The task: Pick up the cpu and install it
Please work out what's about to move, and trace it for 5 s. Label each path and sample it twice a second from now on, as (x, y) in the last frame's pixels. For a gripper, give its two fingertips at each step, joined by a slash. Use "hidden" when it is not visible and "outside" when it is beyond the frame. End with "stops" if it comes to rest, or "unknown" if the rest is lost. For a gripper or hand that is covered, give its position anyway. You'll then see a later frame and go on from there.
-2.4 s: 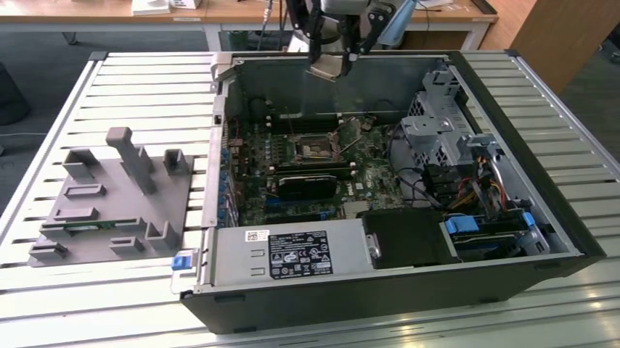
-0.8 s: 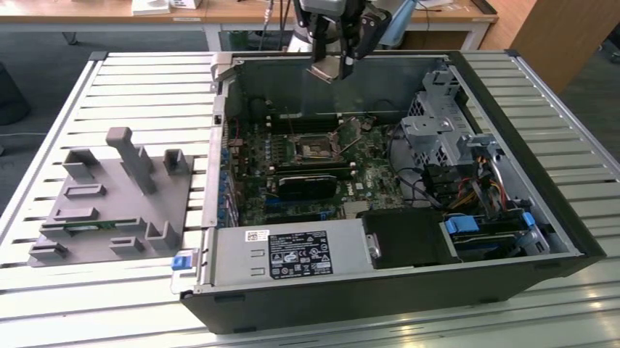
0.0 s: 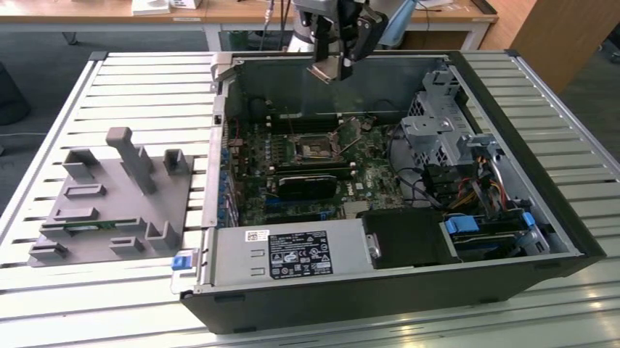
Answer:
silver CPU chip: (329, 70) (330, 70) (330, 70) (330, 70) (330, 70) (330, 71) (330, 72) (332, 77) (332, 80) stops
gripper: (342, 87)/(322, 71) (341, 87)/(323, 71) (341, 88)/(324, 71) (340, 88)/(325, 71) (340, 89)/(327, 71) (339, 90)/(328, 72) (338, 93)/(329, 74) (336, 97)/(330, 78) (335, 99)/(330, 80) (331, 99)/(326, 80) (330, 101)/(326, 82)

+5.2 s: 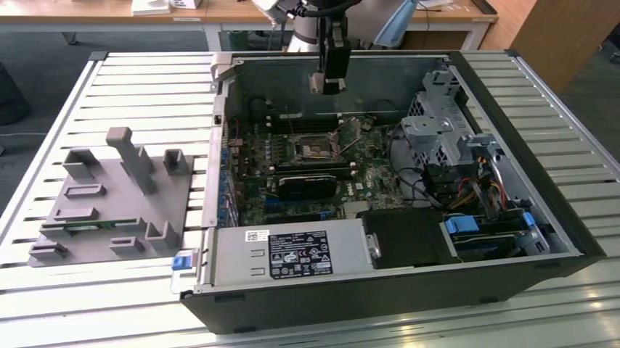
silver CPU chip: (327, 83) (327, 86) (327, 89) (327, 92) (327, 95) (326, 97) (326, 98) (326, 101) (325, 104) (325, 108) (324, 112)
gripper: (330, 102)/(326, 83) (329, 106)/(326, 87) (328, 109)/(325, 90) (328, 112)/(325, 93) (328, 114)/(325, 95) (328, 115)/(325, 96) (328, 117)/(324, 98) (327, 119)/(324, 101) (326, 123)/(323, 104) (325, 125)/(323, 107) (325, 129)/(322, 110)

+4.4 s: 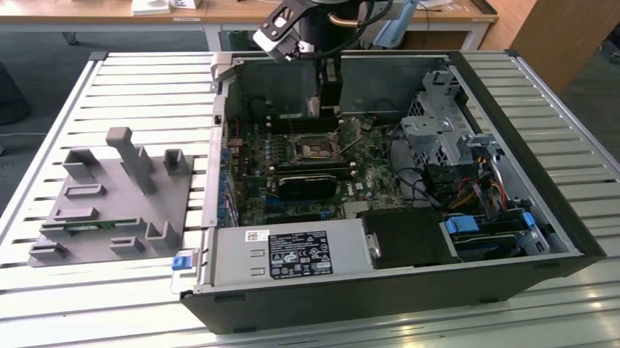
silver CPU chip: (325, 107) (324, 111) (324, 115) (324, 118) (324, 120) (324, 123) (324, 125) stops
gripper: (325, 124)/(323, 106) (325, 128)/(322, 110) (325, 132)/(321, 113) (325, 134)/(321, 116) (324, 136)/(321, 118) (324, 139)/(321, 121) (323, 141)/(320, 123) stops

